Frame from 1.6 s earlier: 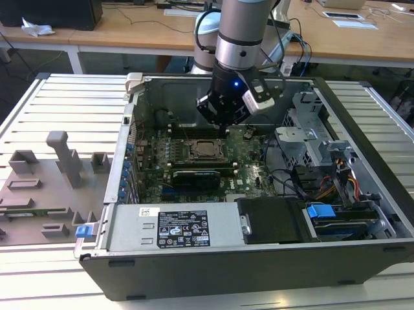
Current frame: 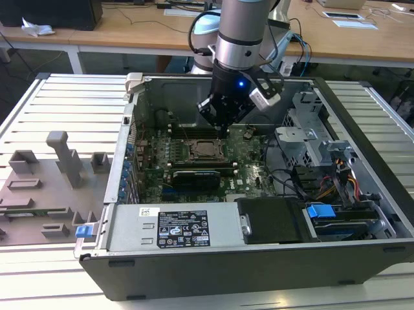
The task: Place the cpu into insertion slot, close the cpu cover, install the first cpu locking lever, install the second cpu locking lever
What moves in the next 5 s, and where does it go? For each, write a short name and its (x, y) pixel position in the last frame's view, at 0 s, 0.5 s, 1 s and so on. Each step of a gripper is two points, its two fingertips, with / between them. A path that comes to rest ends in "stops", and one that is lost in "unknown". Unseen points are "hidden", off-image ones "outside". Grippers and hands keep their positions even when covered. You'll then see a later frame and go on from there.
gripper: (221, 138)/(221, 138) (221, 138)/(220, 138) (221, 137)/(220, 137) (221, 134)/(221, 134) (222, 127)/(222, 127) (222, 125)/(222, 125) (222, 125)/(222, 125) (221, 125)/(220, 125) (215, 125)/(215, 125) (207, 125)/(206, 125) (201, 125)/(200, 125)

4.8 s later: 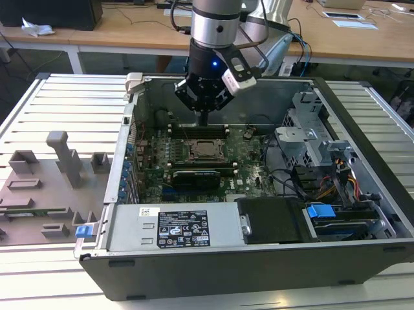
gripper: (204, 125)/(203, 125) (197, 125)/(197, 125) (192, 125)/(192, 125) (187, 125)/(186, 125) (182, 126)/(182, 126) (181, 126)/(181, 126) (179, 124)/(179, 124) (175, 122)/(175, 122) (174, 123)/(173, 123) (174, 123)/(174, 123) (180, 123)/(180, 123)

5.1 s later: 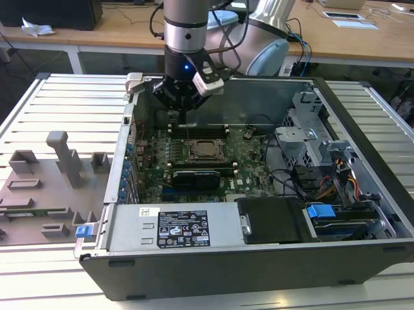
metal CPU locking lever: (188, 131) (198, 133) (202, 134) (202, 134) (202, 134) (202, 134) (202, 134) (202, 135) (203, 137) stops
gripper: (181, 123)/(181, 123) (189, 124)/(188, 124) (191, 125)/(191, 125) (191, 124)/(191, 124) (191, 126)/(191, 126) (192, 130)/(192, 130) (197, 132)/(197, 132) (202, 134)/(202, 134) (206, 135)/(205, 135) (210, 137)/(209, 137) (211, 139)/(211, 139)

